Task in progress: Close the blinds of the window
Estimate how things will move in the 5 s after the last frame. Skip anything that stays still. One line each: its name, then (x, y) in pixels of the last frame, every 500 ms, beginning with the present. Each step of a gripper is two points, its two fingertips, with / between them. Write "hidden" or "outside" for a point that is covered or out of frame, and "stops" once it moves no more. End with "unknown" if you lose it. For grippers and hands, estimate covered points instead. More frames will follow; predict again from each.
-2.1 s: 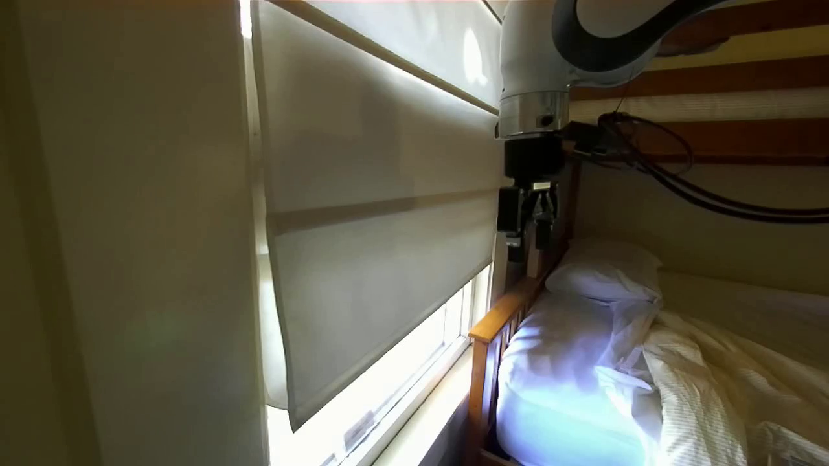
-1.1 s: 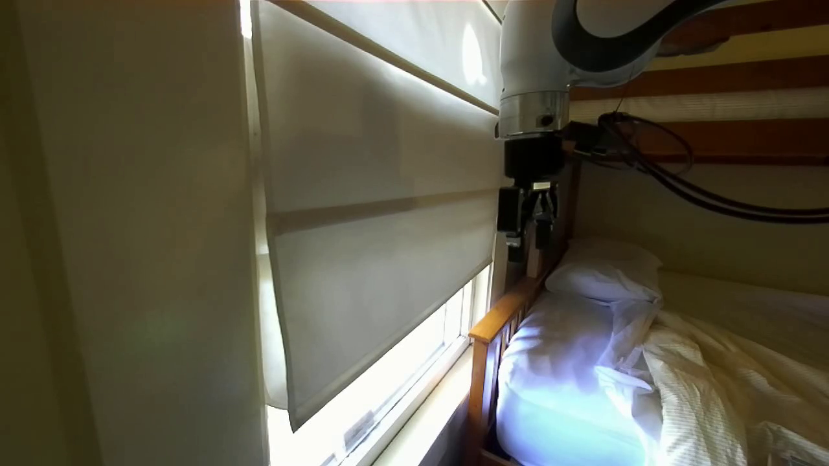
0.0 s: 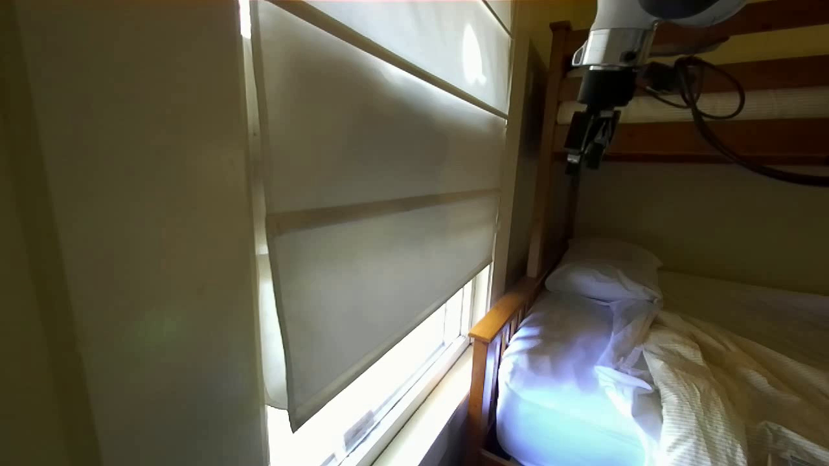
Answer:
gripper: (592, 169)/(572, 176) (597, 154)/(577, 159) (595, 70)/(571, 70) (602, 53)/(574, 54) (602, 50)/(574, 51) (610, 53)/(582, 59) (585, 60)/(557, 68) (565, 72)/(540, 76) (549, 70)/(526, 70) stops

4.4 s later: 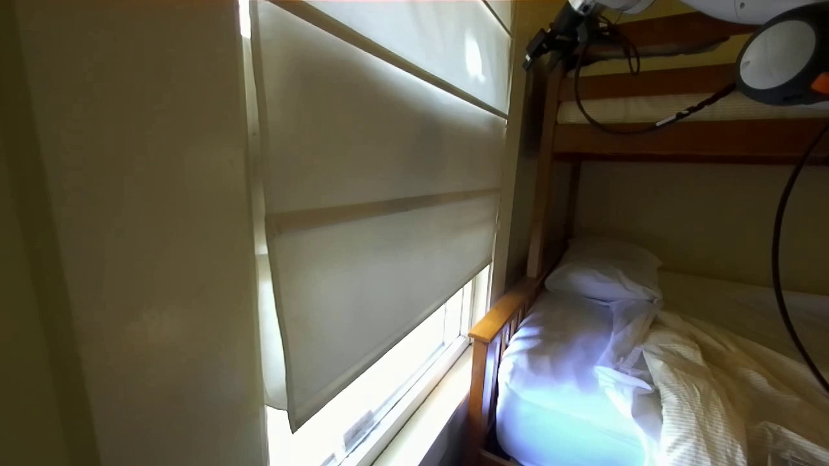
white blind pull cord: (505, 122) (505, 122) (505, 122) (505, 122) (503, 122) (499, 122) (500, 122) (503, 121) (517, 119) (557, 120) (548, 131)
gripper: (549, 70)/(527, 70) (548, 69)/(524, 67) (546, 75)/(522, 72) (541, 81)/(517, 82) (524, 81)/(500, 83) (512, 81)/(492, 82) (506, 77)/(498, 77) (510, 68)/(510, 68) (514, 64)/(514, 64) (561, 45)/(561, 45) (547, 48)/(547, 48)

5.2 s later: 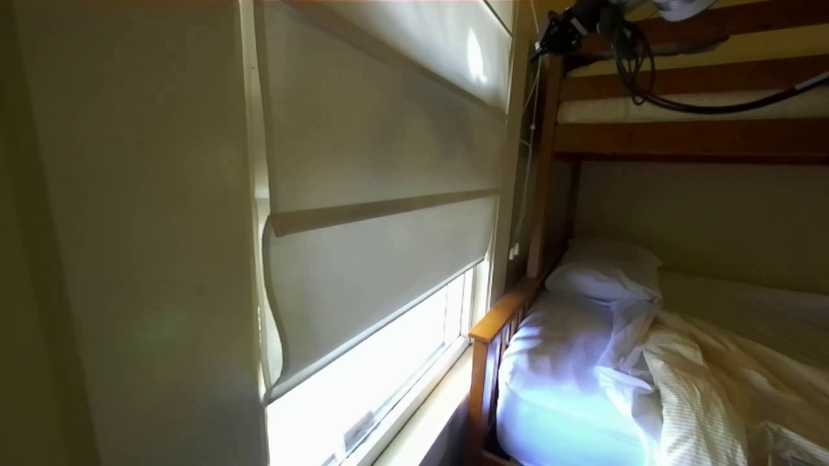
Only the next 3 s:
white fabric window blind: (374, 164) (376, 156) (377, 146) (377, 143) (377, 154) (376, 175) (372, 212)
white blind pull cord: (531, 136) (506, 146) (498, 158) (492, 158) (528, 139) (499, 106) (505, 64)
gripper: (530, 60)/(530, 60) (503, 58)/(502, 58) (490, 92)/(489, 92) (491, 90)/(491, 89) (504, 20)/(504, 19) outside outside

